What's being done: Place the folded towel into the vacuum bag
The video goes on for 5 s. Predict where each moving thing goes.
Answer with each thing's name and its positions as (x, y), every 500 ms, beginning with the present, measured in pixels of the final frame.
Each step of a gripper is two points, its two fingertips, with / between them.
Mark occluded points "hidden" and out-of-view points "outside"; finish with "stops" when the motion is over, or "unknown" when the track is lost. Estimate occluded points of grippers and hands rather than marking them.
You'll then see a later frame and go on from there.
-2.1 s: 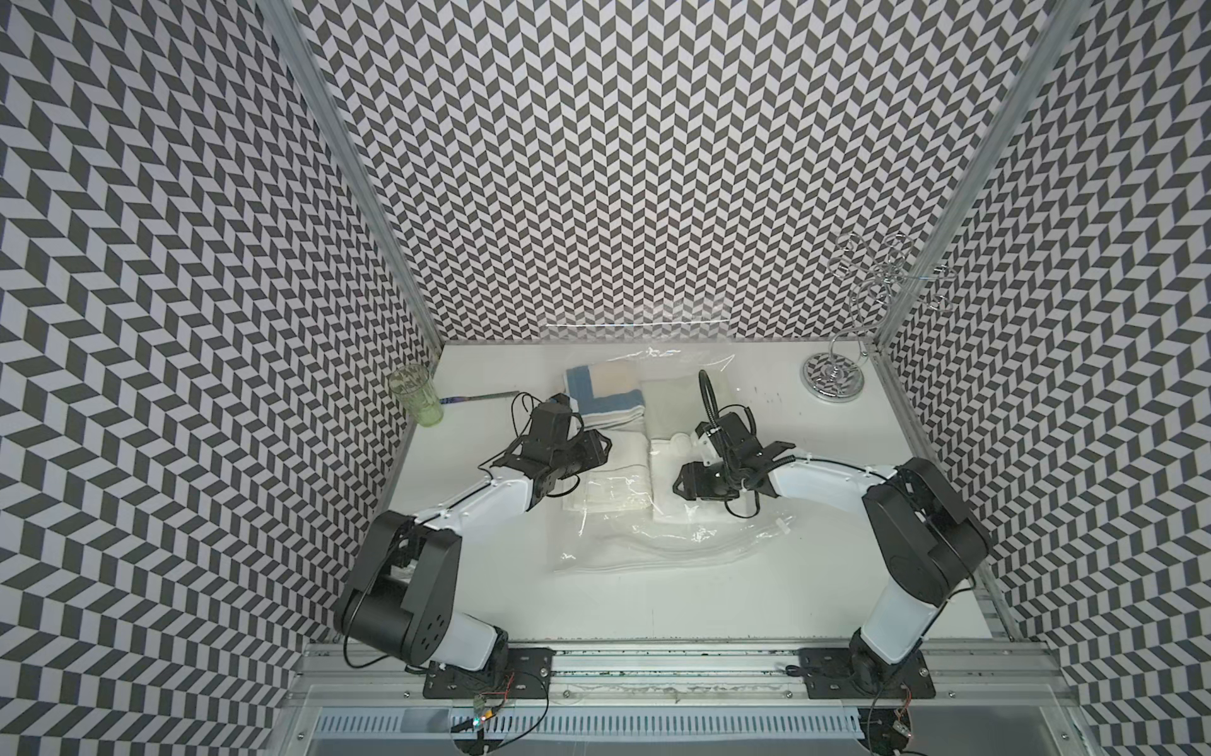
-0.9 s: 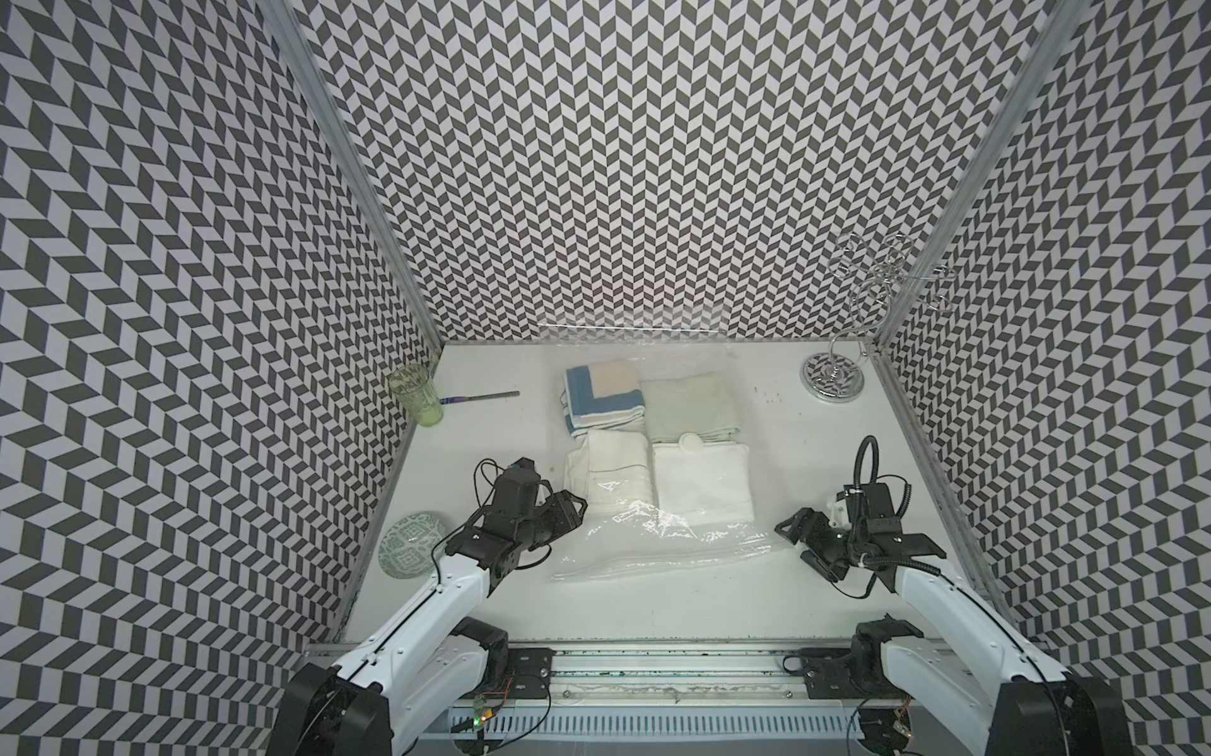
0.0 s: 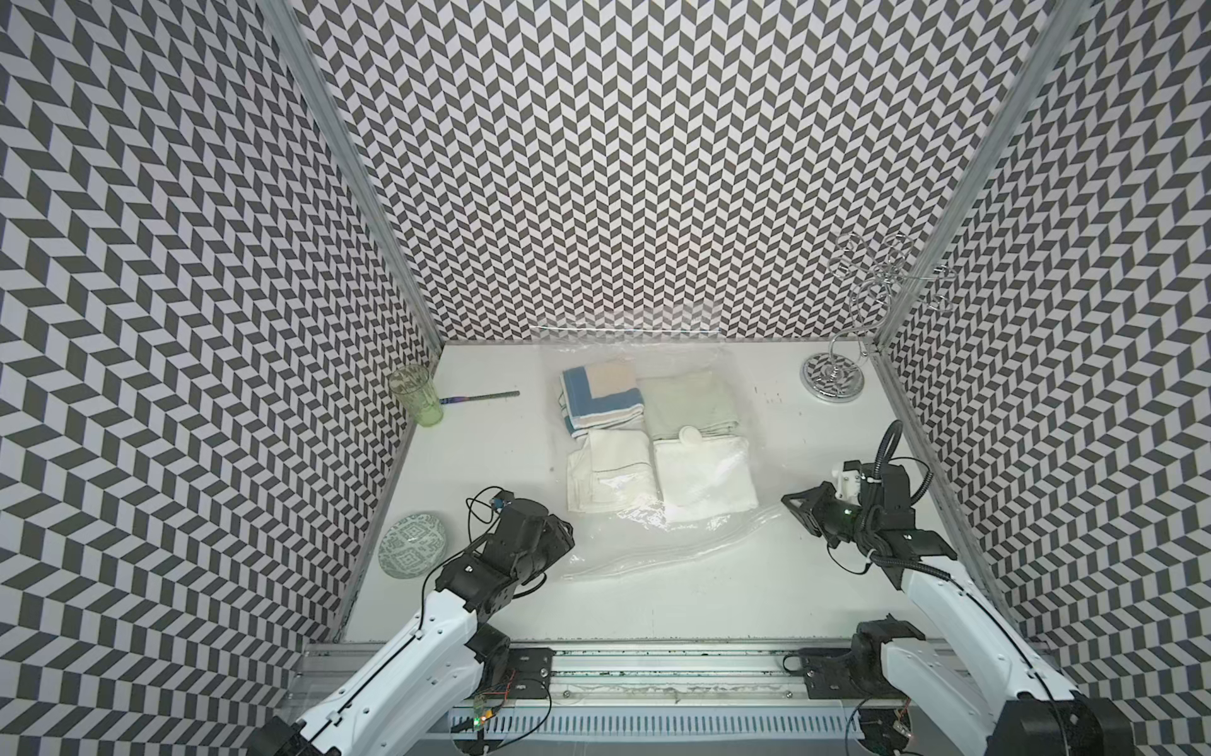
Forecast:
clear vacuum bag with folded towels: (655, 450) (655, 450) (658, 420) (665, 383) (665, 402) (664, 431) (666, 441) (669, 433) (672, 428) (671, 431) (666, 437)
robot's left gripper: (547, 547)/(569, 528) (567, 554)/(585, 538) (570, 498)/(570, 498) (554, 385)/(554, 385) (552, 404)/(552, 404) (559, 483)/(563, 478) (588, 392)/(610, 391) (720, 463)/(747, 495) (715, 478)/(732, 504) (706, 482)/(706, 483) (669, 455)/(670, 455)
robot's right gripper: (783, 498)/(785, 502) (783, 494)/(785, 497) (789, 444)/(790, 446) (816, 337)/(816, 338) (811, 372)/(811, 373) (786, 448)/(787, 450) (780, 441)/(780, 443) (793, 428)/(793, 430) (795, 429)/(796, 431) (792, 401)/(800, 417) (783, 427)/(814, 422)

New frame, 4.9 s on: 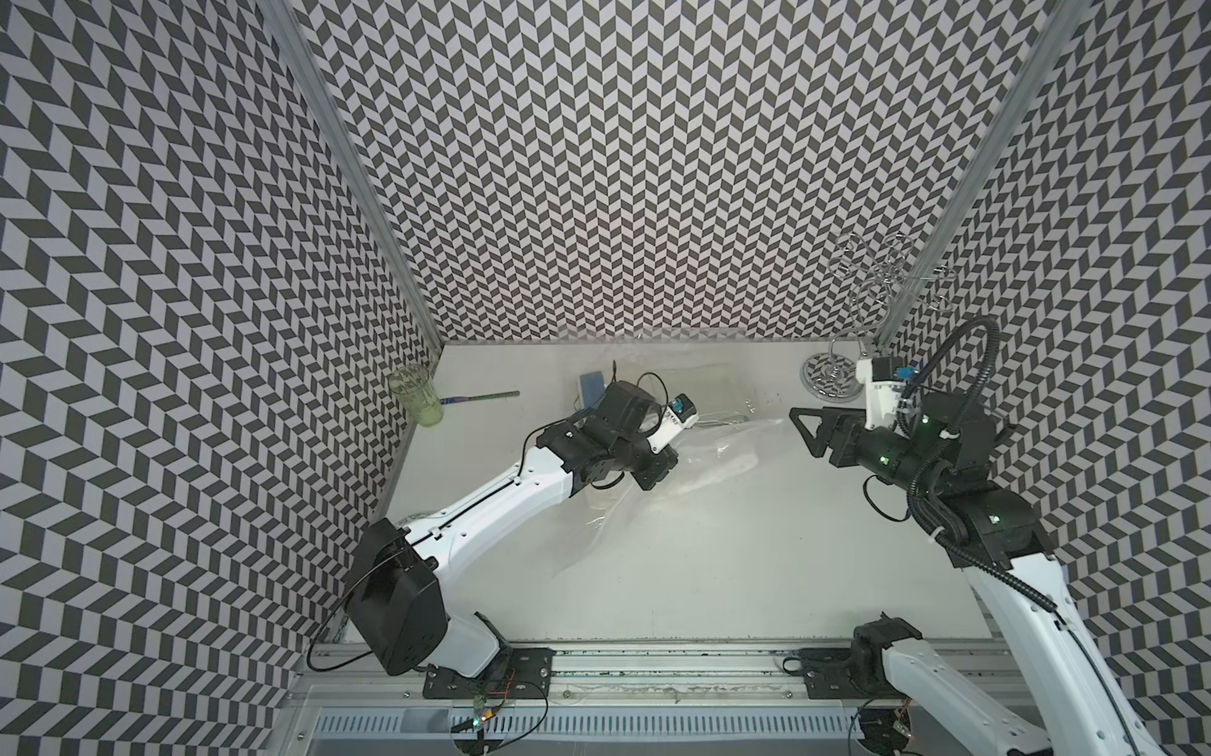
robot's left gripper: (675, 456)/(675, 456) (663, 452)/(663, 453) (659, 450)/(660, 451) (656, 448)/(656, 448) (643, 441)/(643, 442) (642, 441)/(642, 441) (642, 437)/(642, 438) (642, 447)/(650, 455) (678, 438)/(692, 463) (728, 439)/(734, 465) (731, 455)/(732, 458)
robot's right gripper: (790, 412)/(819, 412) (775, 451)/(805, 433) (759, 440)/(787, 417) (751, 432)/(769, 415) (749, 431)/(755, 423) (745, 426)/(751, 418) (751, 427)/(752, 426) (748, 438)/(749, 437) (741, 451)/(742, 450) stops

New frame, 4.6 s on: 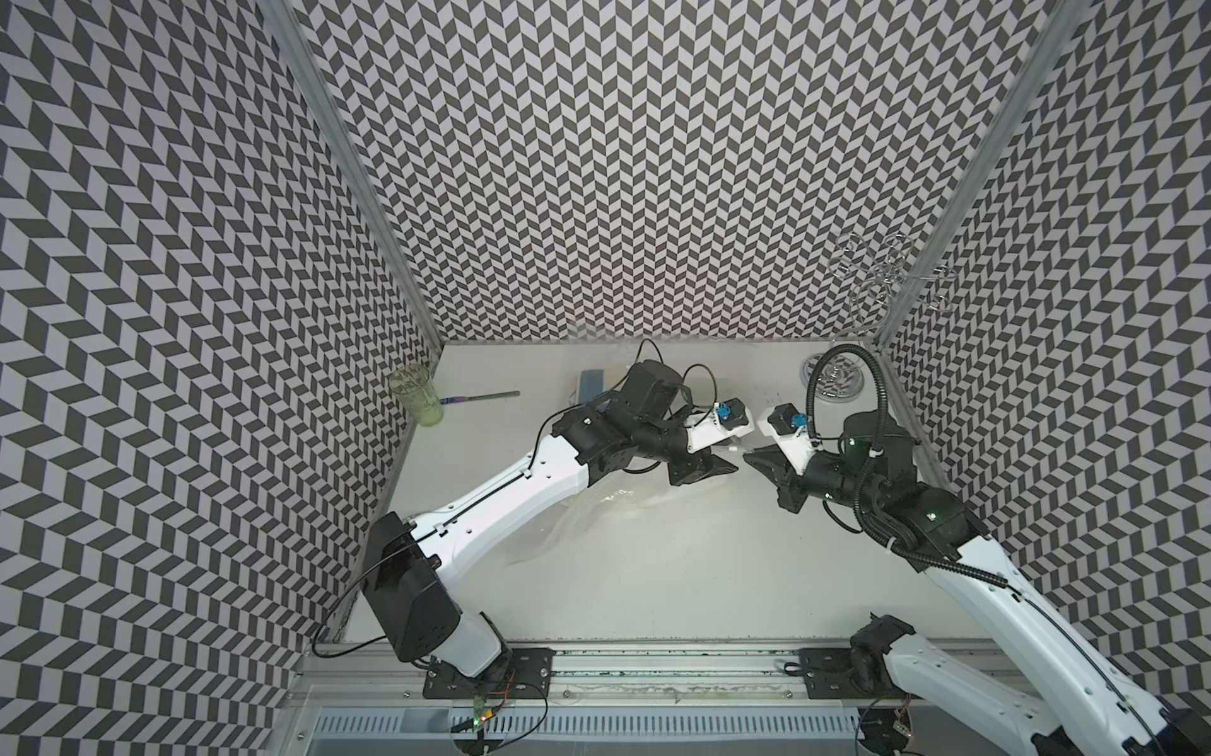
robot's left gripper: (730, 442)/(735, 467) (731, 456)/(731, 460) (729, 460)/(729, 464) (729, 461)/(729, 464) (732, 458)/(734, 474) (739, 461)/(740, 466) (735, 469)/(736, 474) (732, 467)/(732, 472) stops

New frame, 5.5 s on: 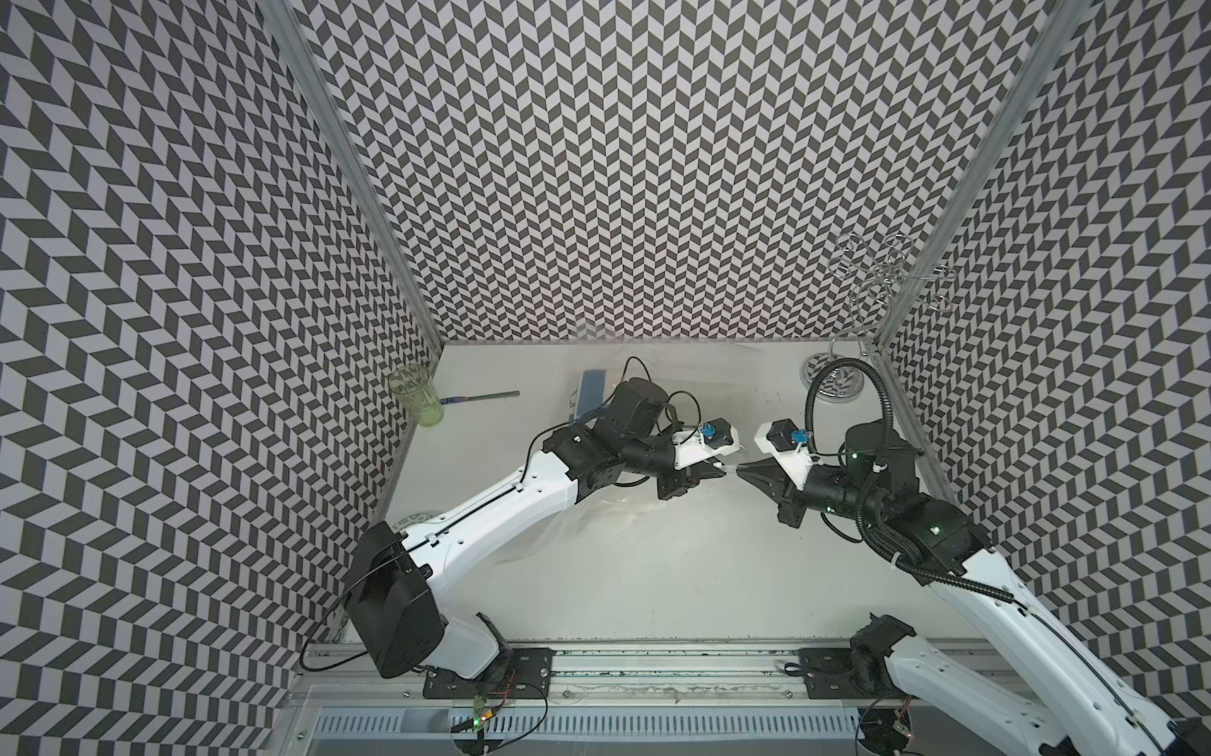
robot's right gripper: (740, 469)/(740, 468) (744, 465)/(744, 464) (735, 479)/(741, 464) (722, 477)/(730, 458) (720, 469)/(720, 468) (721, 468)/(721, 467) (726, 463)/(726, 462) (740, 447)/(741, 446) (751, 435)/(752, 434) stops

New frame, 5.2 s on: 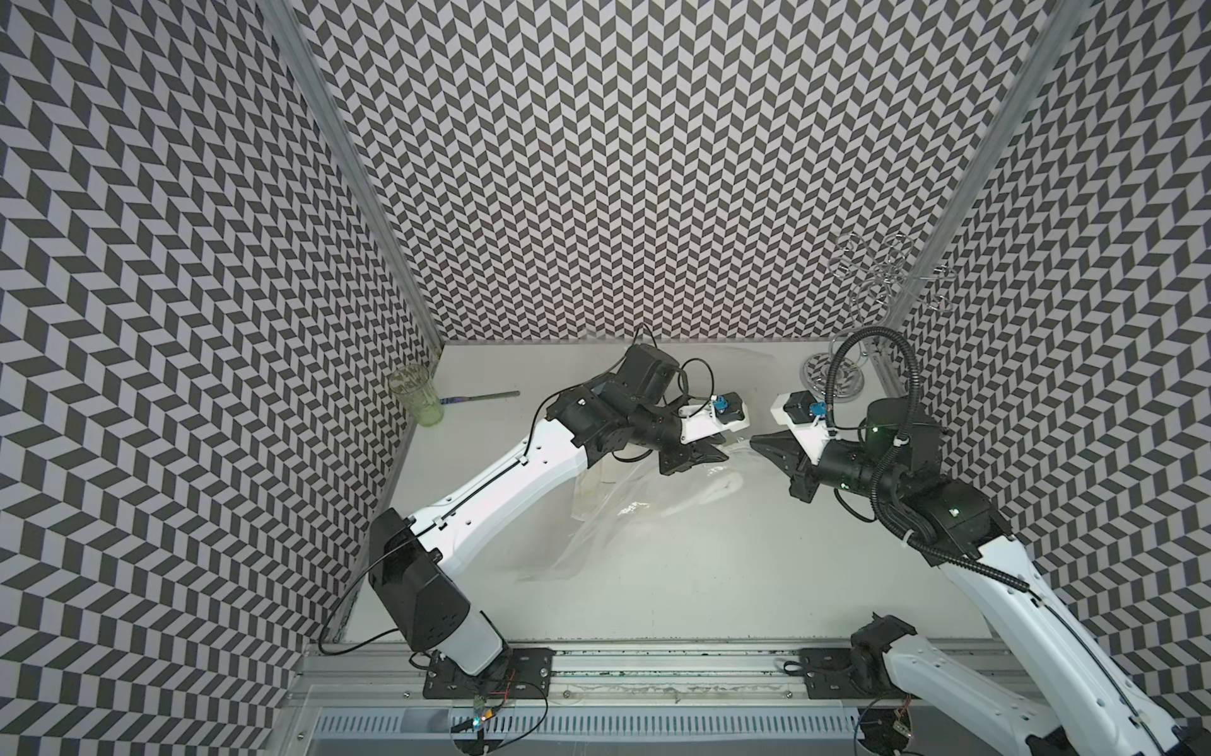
robot's left gripper: (724, 442)/(726, 458) (728, 444)/(729, 456) (728, 449)/(728, 453) (727, 448)/(728, 452) (729, 445)/(730, 449) (730, 438)/(731, 442) (691, 444)/(692, 448) (702, 465)/(703, 469) stops
robot's right gripper: (751, 442)/(752, 441) (751, 442)/(752, 441) (751, 442)/(751, 441) (759, 436)/(760, 435) (764, 431)/(764, 430) (767, 426)/(768, 425) (744, 459)/(756, 435) (718, 473)/(728, 445) (714, 464)/(714, 463) stops

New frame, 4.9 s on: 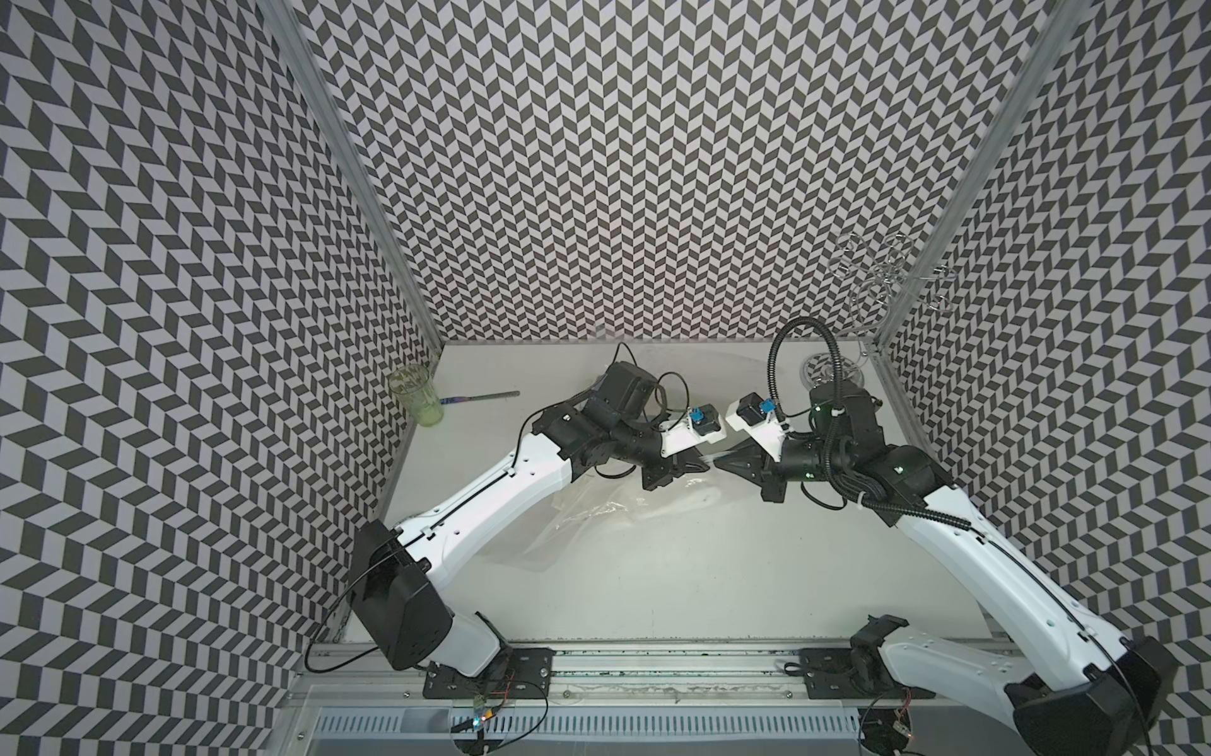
clear vacuum bag with folded towels: (649, 452) (655, 453) (660, 456) (658, 457) (658, 457) (660, 456) (664, 454) (677, 452) (674, 450) (667, 450) (662, 450)
robot's left gripper: (702, 464)/(703, 467) (706, 465)/(707, 472) (697, 455)/(701, 475) (724, 443)/(728, 462) (720, 444)/(724, 464) (716, 454)/(717, 458) (717, 450)/(718, 457) (698, 455)/(702, 474) (738, 428)/(744, 451) (731, 436)/(733, 441) (715, 449)/(716, 454)
robot's right gripper: (718, 460)/(718, 459) (733, 456)/(733, 455) (743, 452)/(743, 451) (741, 457)/(742, 455) (739, 455)/(740, 454) (745, 451)/(745, 450) (760, 437)/(760, 436) (781, 425)/(782, 424) (770, 428)/(770, 427) (770, 428)/(770, 427) (759, 435)/(760, 434)

